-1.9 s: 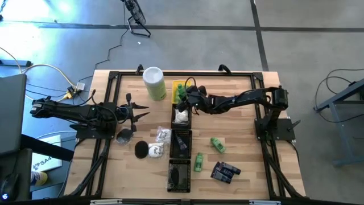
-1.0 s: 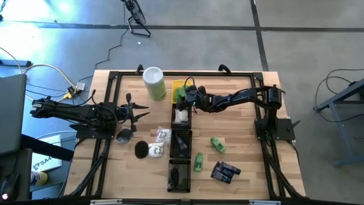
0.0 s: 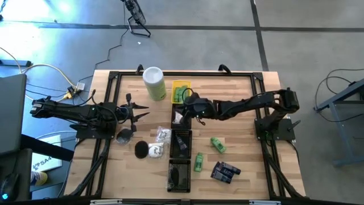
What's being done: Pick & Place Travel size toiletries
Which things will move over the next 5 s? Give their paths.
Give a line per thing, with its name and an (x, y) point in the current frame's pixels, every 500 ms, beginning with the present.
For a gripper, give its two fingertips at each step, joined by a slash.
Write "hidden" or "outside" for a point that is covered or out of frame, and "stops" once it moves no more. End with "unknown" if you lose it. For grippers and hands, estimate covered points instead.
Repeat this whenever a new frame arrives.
robot's left gripper: (149, 107)/(150, 112) (149, 107)/(150, 112) (149, 107)/(150, 112) (149, 108)/(150, 112) (149, 107)/(150, 112) (149, 107)/(150, 111) (149, 106)/(150, 110) (150, 109)/(150, 113) (154, 115)/(154, 119) (162, 128)/(161, 132) (158, 137)/(159, 141)
robot's right gripper: (175, 110)/(176, 108) (176, 112)/(176, 110) (188, 108)/(189, 107) (211, 106)/(211, 105) (225, 107)/(225, 106) (229, 106)/(229, 105) (230, 103)/(230, 102) stops

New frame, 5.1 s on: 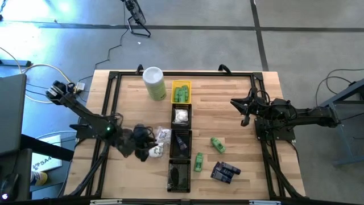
robot's left gripper: (158, 140)/(159, 144) (155, 150)/(157, 153) (144, 161)/(146, 164) (142, 162)/(145, 165) (143, 160)/(145, 163) (143, 160)/(145, 163) (141, 157)/(146, 164) (140, 153)/(144, 159) (142, 156)/(144, 158) (141, 158)/(141, 158) (145, 153)/(145, 153)

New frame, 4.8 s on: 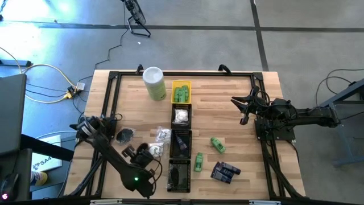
black oval sponge: (143, 151) (141, 149) (141, 149) (140, 150) (139, 152) (138, 157) (138, 159) (138, 159) hidden hidden hidden
robot's left gripper: (142, 155)/(142, 155) (145, 149)/(145, 149) (147, 151)/(147, 151) (148, 154)/(148, 155) (139, 153)/(146, 158) (133, 162)/(143, 167) (136, 171)/(144, 176) (139, 172)/(146, 176) (142, 171)/(150, 176) (148, 172)/(156, 178) (142, 164)/(150, 170)

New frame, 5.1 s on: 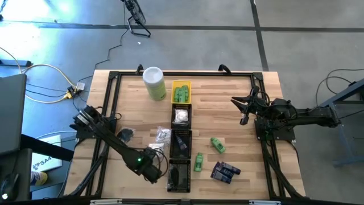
black oval sponge: hidden hidden hidden hidden hidden hidden hidden (151, 152) (157, 152) (163, 155) (170, 163)
robot's left gripper: (142, 164)/(150, 170) (140, 161)/(147, 168) (138, 160)/(145, 166) (139, 160)/(144, 166) (140, 161)/(143, 164) (142, 164)/(143, 164) (142, 161)/(142, 161) (146, 155)/(146, 155) (156, 154)/(156, 154) (168, 163)/(168, 163) (173, 171)/(173, 171)

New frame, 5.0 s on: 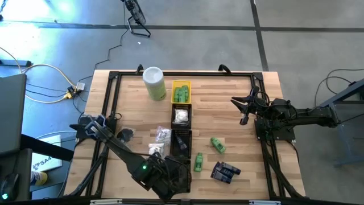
black oval sponge: (170, 163) (177, 165) (177, 165) (177, 166) (179, 168) stops
robot's left gripper: (173, 171)/(173, 171) (177, 172)/(177, 172) (177, 171)/(178, 172) (176, 170)/(176, 171) (161, 160)/(161, 160) (168, 164)/(168, 164) (160, 159)/(160, 159) (160, 152)/(160, 152) (155, 146)/(155, 146) (143, 140)/(143, 140) (131, 135)/(131, 135)

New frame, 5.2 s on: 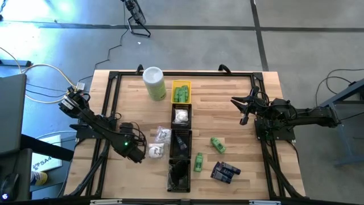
black sponge in clear wrapper: hidden hidden hidden hidden hidden hidden (144, 126) (154, 122) (159, 117) (162, 114) (162, 114)
robot's left gripper: (130, 135)/(130, 135) (128, 137)/(128, 137) (141, 135)/(141, 135) (141, 133)/(141, 133) (138, 127)/(138, 127) (132, 132)/(132, 132) (139, 127)/(139, 127) (148, 123)/(148, 123) (151, 119)/(151, 119) (154, 116)/(154, 116) (156, 111)/(156, 111)

